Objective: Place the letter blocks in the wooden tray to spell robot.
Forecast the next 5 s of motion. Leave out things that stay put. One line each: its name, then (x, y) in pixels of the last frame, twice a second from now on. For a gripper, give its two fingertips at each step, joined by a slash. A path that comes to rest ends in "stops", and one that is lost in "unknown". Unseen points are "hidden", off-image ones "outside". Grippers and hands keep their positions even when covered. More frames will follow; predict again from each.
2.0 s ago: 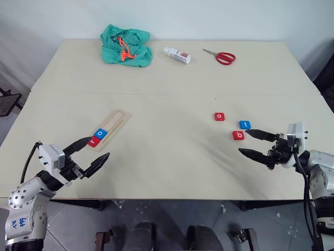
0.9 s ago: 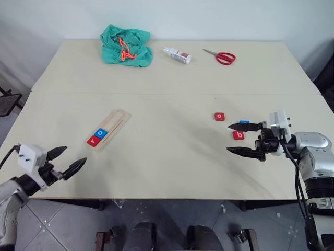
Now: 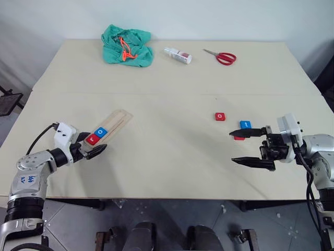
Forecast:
wooden tray: (109, 129) (111, 130) (148, 145) (178, 156) (185, 160) (185, 160) (185, 160) (184, 160) stops
red letter r block: (93, 139) (97, 139) (130, 150) (158, 155) (165, 157) stops
blue letter o block: (101, 132) (105, 133) (140, 145) (169, 154) (176, 157) (176, 157) (176, 157) (175, 157) stops
left gripper: (91, 133)/(108, 144) (93, 134)/(108, 145) (130, 142)/(137, 159) (160, 147)/(162, 167) (168, 149)/(168, 170) (154, 143)/(154, 166) (150, 116)/(157, 142) (148, 131)/(153, 157) (142, 145)/(145, 171) (141, 149)/(144, 175) (140, 151)/(144, 177)
right gripper: (229, 134)/(232, 159) (230, 135)/(232, 160) (233, 138)/(235, 163) (243, 147)/(243, 173) (246, 148)/(244, 174) (247, 147)/(244, 172) (256, 135)/(239, 146) (260, 139)/(240, 147) (263, 145)/(241, 151) (258, 139)/(237, 142) (247, 138)/(232, 139)

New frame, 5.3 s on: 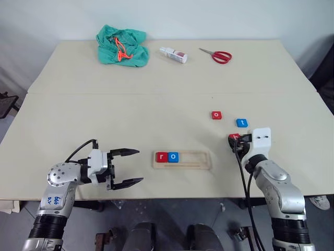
red letter b block: (235, 138) (232, 153) (230, 157) (229, 157) (230, 157) (228, 155) (214, 151) (193, 152) (185, 156) stops
left gripper: (140, 152)/(144, 178) (137, 149)/(140, 175) (136, 149)/(139, 175) (136, 149)/(139, 175) (133, 151)/(136, 178) (131, 152)/(134, 179) (132, 151)/(136, 178) (134, 151)/(138, 177) (134, 152)/(138, 178) (135, 149)/(140, 175) (136, 148)/(141, 174)
right gripper: (241, 137)/(229, 138) (238, 152)/(226, 153) (237, 149)/(216, 153) (236, 140)/(223, 157) (232, 145)/(227, 166) (228, 148)/(228, 165) (215, 146)/(215, 157) (193, 147)/(193, 159) (186, 149)/(187, 162) (191, 148)/(192, 164) (192, 152)/(192, 161)

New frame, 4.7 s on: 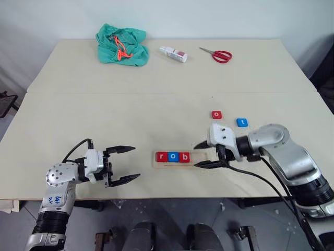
left gripper: (136, 148)/(140, 174) (136, 147)/(141, 174) (133, 151)/(138, 177) (134, 149)/(139, 175) (134, 149)/(139, 175) (134, 148)/(139, 174) (135, 146)/(139, 171) (136, 145)/(140, 170) (135, 146)/(138, 172) (133, 148)/(137, 174) (130, 152)/(135, 178)
right gripper: (194, 148)/(194, 165) (191, 155)/(191, 157) (187, 155)/(187, 157) (185, 155)/(185, 157) (189, 155)/(189, 157) (192, 153)/(191, 156) (228, 140)/(218, 146) (252, 140)/(234, 150) (255, 142)/(235, 153) (245, 129)/(226, 139) (224, 108)/(204, 114)

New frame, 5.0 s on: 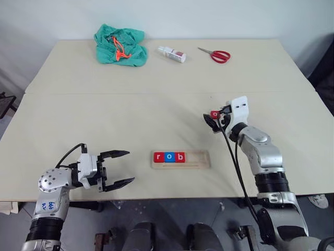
red letter o block: (214, 115) (214, 116) (215, 118) (221, 128) (226, 146) (228, 157) (228, 157) (229, 157) (229, 157) (224, 153) (212, 140)
left gripper: (130, 152)/(135, 178) (130, 153)/(135, 179) (130, 152)/(135, 178) (129, 151)/(133, 177) (123, 148)/(127, 175) (121, 147)/(125, 174) (125, 145)/(129, 173) (124, 148)/(128, 176) (122, 150)/(126, 178) (121, 149)/(126, 176) (119, 145)/(125, 173)
right gripper: (224, 108)/(204, 114) (222, 111)/(205, 115) (221, 115)/(208, 118) (227, 125)/(215, 127) (234, 139)/(218, 142) (238, 145)/(218, 151) (231, 142)/(216, 157) (227, 147)/(224, 169) (225, 147)/(224, 166) (219, 148)/(218, 158) (207, 134)/(205, 144)

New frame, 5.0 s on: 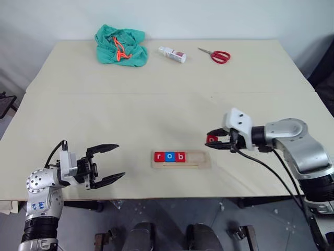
red letter o block: (212, 140) (198, 153) (192, 154) (192, 154) stops
left gripper: (119, 145)/(125, 173) (119, 147)/(126, 174) (119, 147)/(127, 175) (120, 147)/(127, 175) (122, 145)/(130, 172) (123, 146)/(130, 173) (123, 147)/(131, 173) (124, 145)/(131, 171) (125, 143)/(132, 169) (126, 142)/(133, 168) (124, 145)/(130, 172)
right gripper: (207, 134)/(205, 144) (192, 147)/(192, 158) (187, 149)/(187, 160) (185, 146)/(185, 166) (190, 141)/(188, 160) (193, 144)/(193, 146) (195, 149)/(194, 151) (222, 142)/(215, 146) (248, 135)/(236, 140) (262, 129)/(241, 134) (251, 120)/(232, 124)

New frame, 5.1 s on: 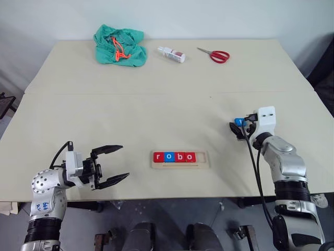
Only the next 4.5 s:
blue letter t block: (241, 122) (240, 127) (236, 141) (228, 153) (223, 156) (220, 158) (219, 156) (208, 154) (205, 155) (202, 157)
right gripper: (248, 118)/(230, 122) (245, 125)/(230, 126) (242, 139)/(228, 139) (235, 149)/(221, 153) (231, 150)/(219, 163) (227, 149)/(218, 166) (220, 151)/(216, 162) (208, 147)/(206, 160) (205, 145)/(203, 162) (201, 142)/(199, 163)

